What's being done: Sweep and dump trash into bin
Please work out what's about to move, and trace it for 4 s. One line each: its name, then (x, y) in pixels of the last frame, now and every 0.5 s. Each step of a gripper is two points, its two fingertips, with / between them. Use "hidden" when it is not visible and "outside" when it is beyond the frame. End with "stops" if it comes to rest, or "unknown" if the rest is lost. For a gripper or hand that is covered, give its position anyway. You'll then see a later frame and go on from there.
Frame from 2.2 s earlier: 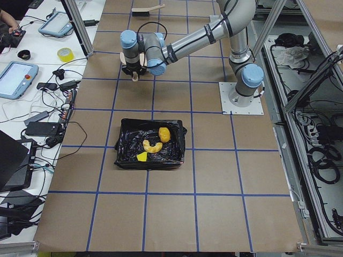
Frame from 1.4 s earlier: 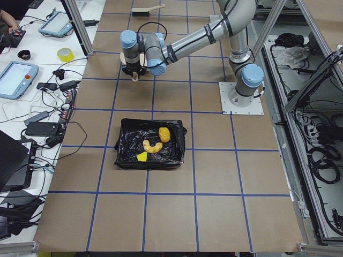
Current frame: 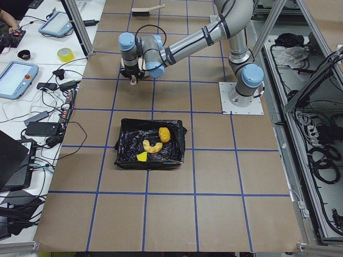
beige dustpan: (137, 67) (138, 72) (139, 77) (139, 80) stops
robot's left gripper: (132, 82)/(137, 82) (129, 86)/(135, 87) (129, 89)/(134, 90) (129, 90)/(135, 91) (123, 86)/(136, 85) (130, 67)/(143, 61) (147, 48)/(154, 37) (160, 39)/(163, 29) (161, 37)/(163, 28)

